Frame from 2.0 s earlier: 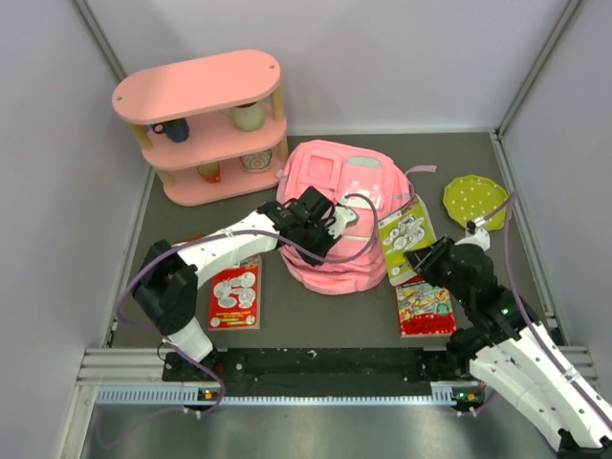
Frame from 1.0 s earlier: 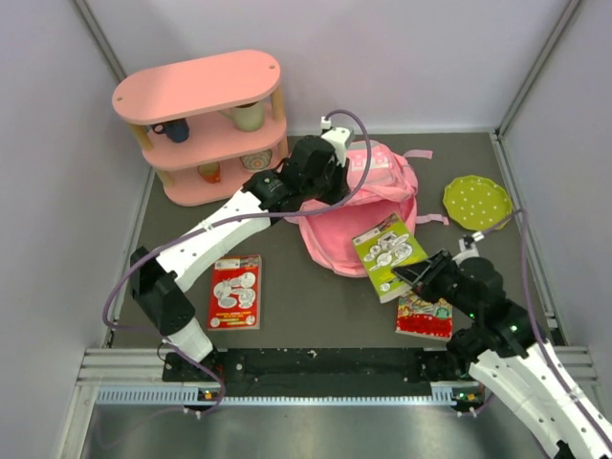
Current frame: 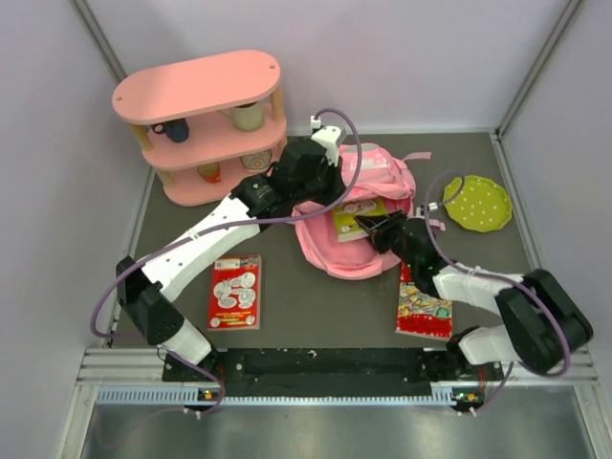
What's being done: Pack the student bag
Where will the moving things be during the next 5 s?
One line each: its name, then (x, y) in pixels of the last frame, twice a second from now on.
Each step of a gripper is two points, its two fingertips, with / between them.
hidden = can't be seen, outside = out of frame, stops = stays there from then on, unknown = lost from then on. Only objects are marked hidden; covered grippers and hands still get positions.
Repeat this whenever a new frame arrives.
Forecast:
pink backpack: (353, 210) (351, 210) (348, 212) (347, 213) (346, 213) (340, 220) stops
green book: (359, 211) (346, 199) (340, 203) (339, 206) (339, 206) hidden hidden hidden hidden hidden hidden
robot's left gripper: (345, 189)/(345, 189) (346, 189)/(346, 189) (343, 194)/(343, 194) (341, 194)/(341, 194) (336, 198)/(336, 198) (313, 208)/(313, 208) (299, 225)/(324, 233) (358, 239)/(382, 255) (384, 275)/(407, 288) (388, 290)/(410, 299) (389, 292)/(411, 299)
robot's right gripper: (357, 218)/(358, 222) (344, 194)/(345, 198) (333, 199)/(336, 212) (338, 219)/(339, 222) (336, 206)/(337, 210) (343, 239)/(354, 245) (401, 254)/(426, 270) (440, 270)/(461, 297) (436, 283)/(457, 310) (427, 278)/(444, 303) (433, 291)/(437, 298)

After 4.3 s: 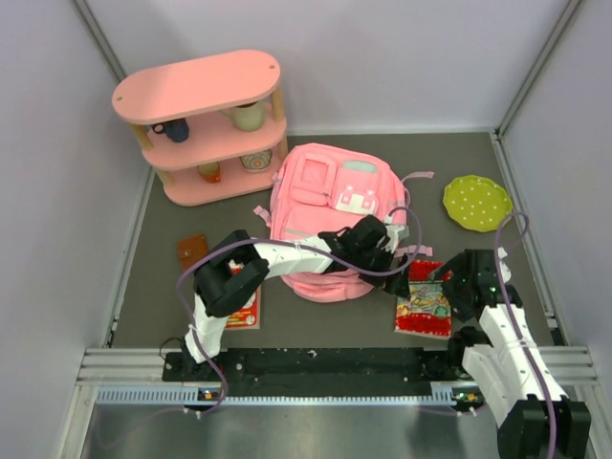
red book with colourful illustration: (424, 299) (420, 297) (416, 295) (413, 292) (413, 291) (414, 287) (421, 267) (406, 255) (391, 243) (359, 226) (337, 210)
robot's left gripper: (387, 287)/(410, 297) (389, 292)/(411, 300) (388, 291)/(410, 298) (388, 291)/(410, 298) (388, 291)/(409, 298) (388, 290)/(409, 297) (384, 235)/(408, 249) (367, 218)/(384, 222) (377, 214)/(385, 218) (356, 217)/(360, 217) (319, 185)/(323, 184)
robot's right gripper: (430, 279)/(449, 306) (429, 287)/(438, 300) (432, 291)/(437, 298) (431, 290)/(435, 296) (428, 288)/(432, 293) (430, 286)/(430, 286) (442, 260)/(442, 260) (419, 238)/(419, 238) (406, 233)/(406, 234) (403, 231)/(413, 241) (378, 247)/(385, 256)

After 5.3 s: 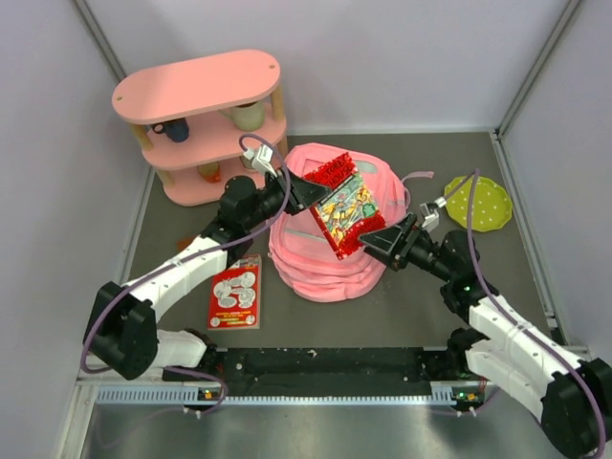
pink backpack: (338, 221) (338, 221) (338, 221) (338, 221) (338, 221) (338, 221) (338, 221) (340, 219) (348, 220) (353, 217) (354, 218)
red book with colourful illustration: (344, 206) (348, 205) (354, 206) (373, 218) (392, 231) (408, 241) (410, 241) (427, 240) (446, 238) (405, 260) (370, 236)
robot's left gripper: (327, 189)/(330, 188) (332, 184)/(334, 183) (332, 192)/(336, 189) (299, 228)/(323, 234) (299, 251)/(315, 275) (302, 268)/(312, 288) (309, 275)/(309, 275) (317, 259)/(317, 259) (336, 212)/(336, 212) (349, 190)/(349, 190) (349, 196)/(349, 196)
robot's right gripper: (359, 237)/(365, 248) (359, 224)/(359, 234) (360, 228)/(360, 229) (401, 247)/(403, 249) (410, 257)/(412, 259) (409, 258)/(411, 260) (409, 258)/(411, 260) (430, 255)/(433, 257) (450, 256)/(453, 259) (410, 276)/(411, 278) (373, 246)/(374, 249)

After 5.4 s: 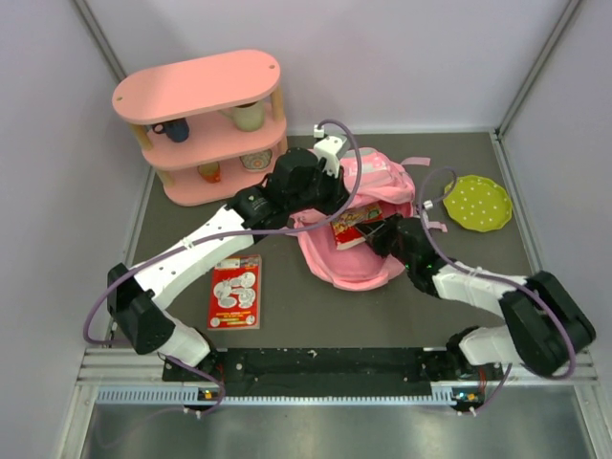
red book with colourful illustration: (356, 219) (350, 208) (348, 207) (346, 209) hidden hidden hidden hidden hidden hidden hidden
red book with white speech bubbles: (234, 292) (234, 292) (234, 292) (234, 292) (234, 292) (234, 292) (235, 292) (237, 292) (245, 292) (250, 293) (252, 292)
robot's left gripper: (351, 197)/(351, 197) (347, 202)/(347, 202) (347, 203)/(347, 203) (340, 209)/(340, 209) (322, 213)/(335, 218) (245, 208)/(278, 204) (197, 272)/(218, 248) (211, 291)/(230, 268) (222, 288)/(239, 267) (227, 290)/(243, 269) (228, 289)/(242, 271)
robot's right gripper: (356, 226)/(357, 229) (347, 205)/(354, 221) (350, 218)/(350, 218) (350, 230)/(357, 243) (393, 246)/(403, 247) (366, 236)/(386, 236) (300, 268)/(318, 266) (265, 282)/(283, 281) (261, 287)/(278, 288) (260, 287)/(273, 288) (260, 285)/(267, 286)

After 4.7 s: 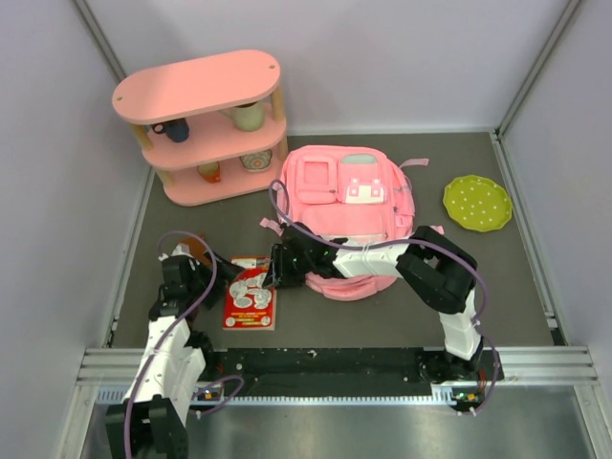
red book with white speech bubbles: (251, 293) (254, 291) (259, 284) (274, 269) (302, 246) (316, 259) (317, 276) (314, 279) (303, 265) (303, 231) (314, 204)
robot's left gripper: (227, 289)/(243, 269) (231, 288)/(244, 271) (222, 276)/(241, 256) (217, 227)/(239, 219) (261, 216)/(274, 219) (280, 240)/(294, 241) (293, 255)/(305, 254) (300, 257)/(305, 257) (290, 253)/(293, 254) (280, 200)/(283, 200) (294, 185)/(296, 185)
robot's right gripper: (263, 287)/(272, 288) (260, 286)/(266, 286) (270, 285)/(270, 285) (271, 257)/(271, 257) (311, 239)/(311, 239) (323, 269)/(323, 269) (327, 270)/(327, 270) (323, 273)/(323, 273) (322, 259)/(339, 260) (347, 247)/(360, 250) (324, 240)/(334, 249)

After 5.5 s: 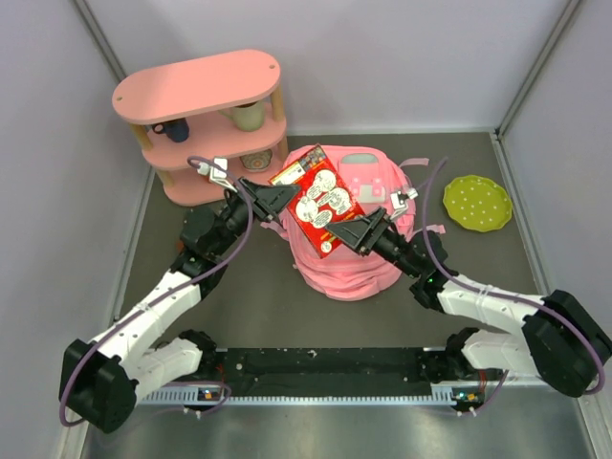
red book with white speech bubbles: (317, 201) (332, 203) (386, 219) (429, 230) (434, 232) (434, 232) (433, 233) (436, 234) (443, 239) (410, 243) (371, 241)
robot's left gripper: (297, 186)/(298, 185) (297, 191)/(302, 189) (302, 226)/(326, 231) (333, 260)/(348, 281) (341, 271)/(351, 290) (341, 280)/(348, 290) (346, 281)/(346, 281) (344, 264)/(344, 264) (343, 204)/(343, 204) (349, 202)/(349, 202) (353, 205)/(353, 205)
robot's right gripper: (326, 225)/(329, 229) (333, 226)/(333, 226) (389, 238)/(391, 239) (430, 247)/(432, 249) (430, 251)/(432, 252) (429, 251)/(431, 252) (429, 251)/(431, 252) (429, 253)/(431, 255) (442, 256)/(443, 258) (395, 274)/(397, 276) (367, 256)/(368, 258)

